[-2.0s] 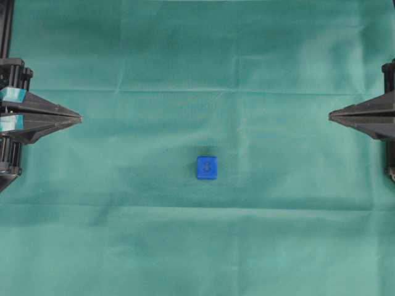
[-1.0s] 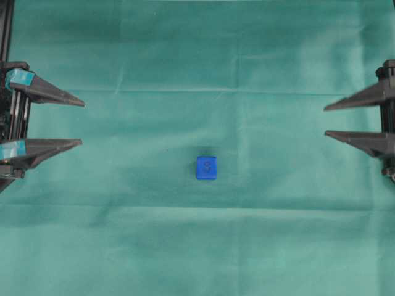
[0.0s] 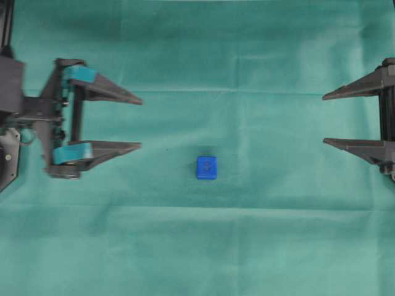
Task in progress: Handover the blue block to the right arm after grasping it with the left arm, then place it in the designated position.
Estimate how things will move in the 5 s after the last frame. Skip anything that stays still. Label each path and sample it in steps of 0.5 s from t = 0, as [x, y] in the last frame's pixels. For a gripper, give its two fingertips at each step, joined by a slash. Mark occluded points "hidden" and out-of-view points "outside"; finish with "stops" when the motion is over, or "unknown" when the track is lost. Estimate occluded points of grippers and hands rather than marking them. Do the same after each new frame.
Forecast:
robot's left gripper: [150, 91]/[144, 150] [208, 94]/[204, 154] [211, 102]/[208, 158] [214, 112]/[212, 165] [214, 113]/[212, 167] [214, 113]/[212, 167] [214, 113]/[212, 167] [217, 120]/[215, 172] [220, 139]/[218, 184] [219, 148]/[217, 189] [220, 150]/[218, 188]
robot's right gripper: [331, 146]/[328, 92] [330, 146]/[327, 92] [329, 146]/[326, 93] [326, 147]/[323, 94] [326, 147]/[323, 94] [326, 147]/[323, 94] [326, 147]/[323, 94] [323, 148]/[320, 95] [321, 148]/[319, 96] stops

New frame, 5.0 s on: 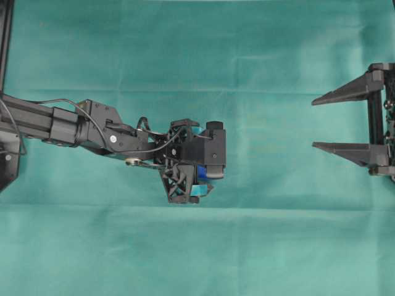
blue block: [207, 168] [207, 167] [206, 163] [205, 157] [201, 146] [196, 142] [196, 142] [195, 141] [195, 139] [183, 132] [176, 129]
robot's left gripper: [220, 150]/[218, 188] [218, 159]/[217, 178] [218, 158]/[217, 177] [217, 145]/[216, 167] [216, 132]/[214, 157] [213, 126]/[211, 152] [213, 126]/[211, 152] [213, 126]/[211, 152] [214, 125]/[212, 152] [198, 116]/[195, 145] [193, 113]/[190, 142]

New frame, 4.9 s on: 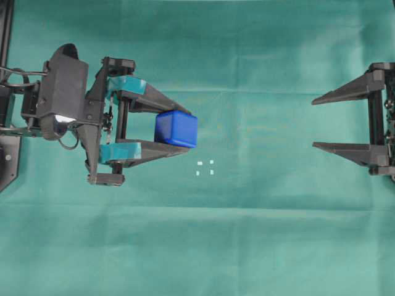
robot's right gripper: [319, 149]/[317, 97] [320, 149]/[317, 97] [320, 149]/[317, 97] [321, 149]/[320, 90] [320, 147]/[326, 101] [314, 143]/[321, 111] [313, 144]/[320, 111] [313, 144]/[319, 112] [310, 147]/[315, 115] [273, 146]/[271, 113] [215, 144]/[202, 114]

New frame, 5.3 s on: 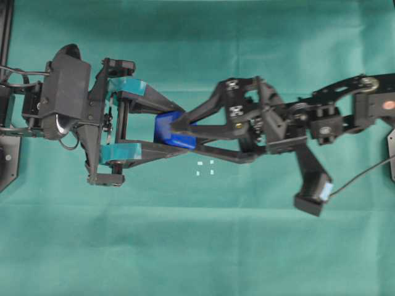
blue block: [175, 129] [176, 129] [176, 127] [176, 125] [176, 125] [187, 124] [225, 121] [239, 116] [242, 119] [245, 121] [246, 120]
robot's left gripper: [193, 114]/[190, 143] [192, 115]/[189, 144] [192, 113]/[189, 143] [192, 113]/[189, 142] [194, 100]/[188, 158] [193, 97]/[186, 159] [177, 92]/[170, 156] stops
robot's right gripper: [188, 144]/[171, 115] [173, 142]/[154, 115] [172, 133]/[160, 117] [172, 131]/[160, 115] [172, 130]/[160, 114] [175, 134]/[164, 118] [227, 129]/[219, 113] [232, 127]/[225, 110] [232, 131]/[225, 109] [235, 134]/[232, 99] [237, 132]/[236, 97]

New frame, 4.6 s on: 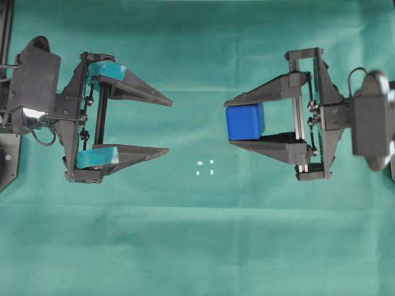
blue block: [245, 121] [246, 119] [247, 117] [248, 116] [248, 116] [248, 116] [249, 117] [254, 120] [259, 123] [262, 126] [262, 127]
robot's right gripper: [236, 134]/[233, 98] [237, 131]/[236, 97] [237, 130]/[237, 96] [237, 130]/[237, 96] [237, 130]/[237, 96] [237, 130]/[237, 96] [238, 129]/[239, 96] [246, 133]/[250, 103] [251, 138]/[255, 109] stops

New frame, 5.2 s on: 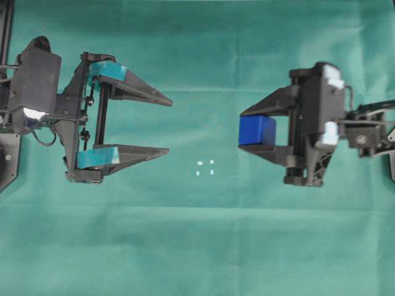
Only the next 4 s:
blue block: [257, 130] [229, 149] [208, 161] [201, 165] [193, 168] [195, 168] [201, 168] [208, 167] [214, 167]
robot's right gripper: [245, 143]/[249, 114] [220, 165]/[222, 139] [195, 172]/[197, 150] [187, 176]/[190, 155] [185, 176]/[188, 156] [185, 179]/[189, 153] [186, 175]/[192, 142] [200, 147]/[207, 108] [222, 126]/[231, 82]

